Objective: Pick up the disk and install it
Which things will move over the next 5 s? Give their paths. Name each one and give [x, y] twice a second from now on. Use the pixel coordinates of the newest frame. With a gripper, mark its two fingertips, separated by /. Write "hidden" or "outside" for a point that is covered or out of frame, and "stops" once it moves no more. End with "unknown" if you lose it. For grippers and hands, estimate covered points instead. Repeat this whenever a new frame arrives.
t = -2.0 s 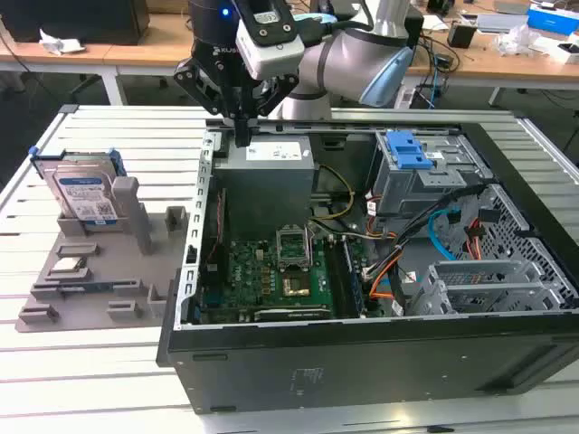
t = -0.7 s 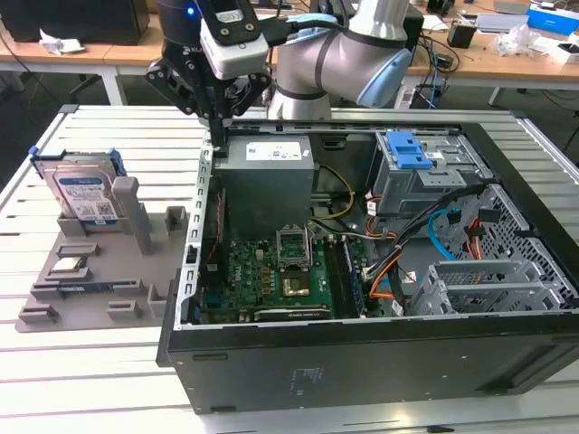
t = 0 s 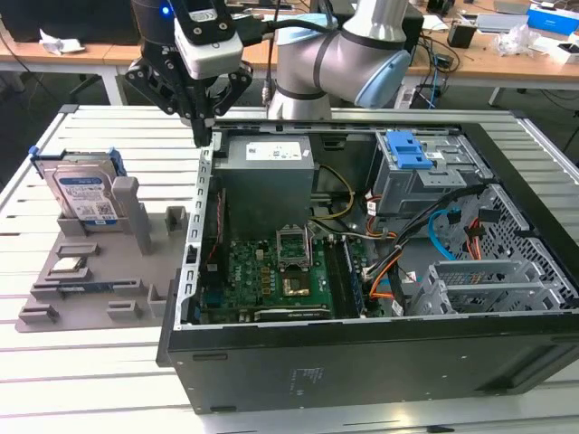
gripper: [211, 143]/[210, 143] [202, 143]/[202, 143] [193, 143]/[193, 143] [184, 143]/[184, 143] [175, 143]/[174, 143] [166, 143]/[166, 143] [157, 143]/[156, 143] [143, 143]/[143, 143] [135, 143]/[135, 143] [128, 143]/[127, 143] [120, 143]/[119, 143]

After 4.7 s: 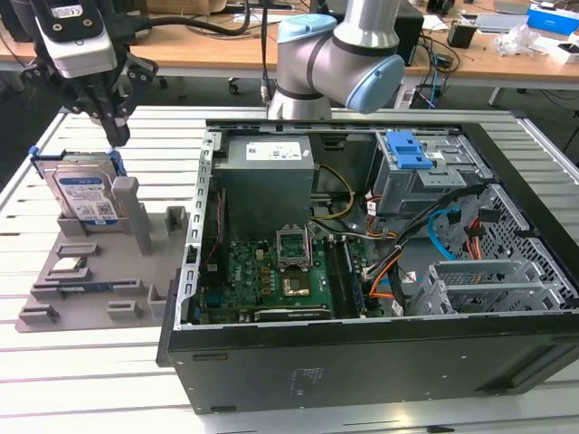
gripper: [125, 143]/[124, 143] [117, 143]/[117, 143] [110, 144]/[110, 144] [102, 144]/[101, 144] [97, 144]/[96, 144] [91, 144]/[90, 144] [82, 144]/[82, 144] [70, 144]/[69, 144] [57, 144]/[57, 144] [49, 144]/[48, 144] [38, 144]/[38, 144]

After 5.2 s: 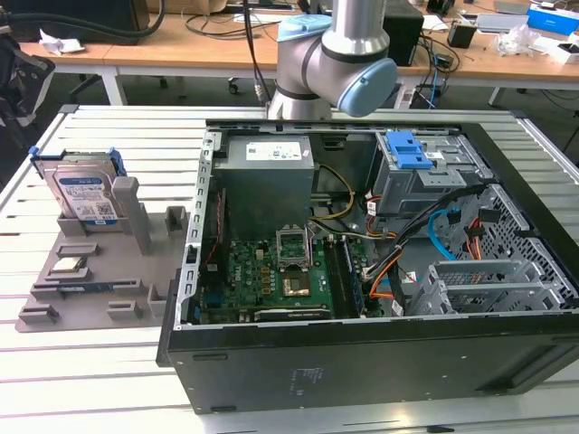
gripper: [33, 144]/[33, 144] [26, 144]/[25, 144] [17, 144]/[16, 144] [7, 144]/[7, 144] [1, 144]/outside outside outside outside outside outside outside

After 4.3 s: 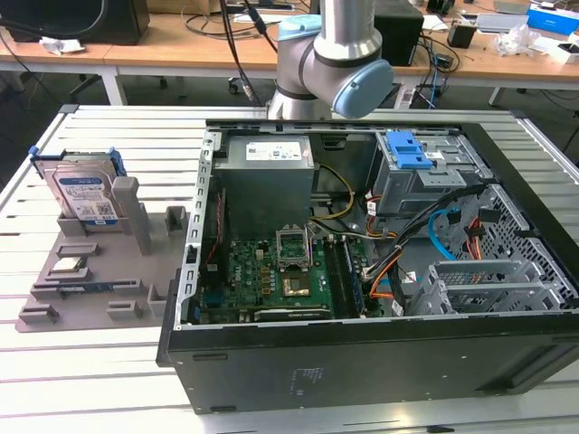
gripper: outside outside [9, 144]/[8, 144] [18, 146]/[17, 146] stops

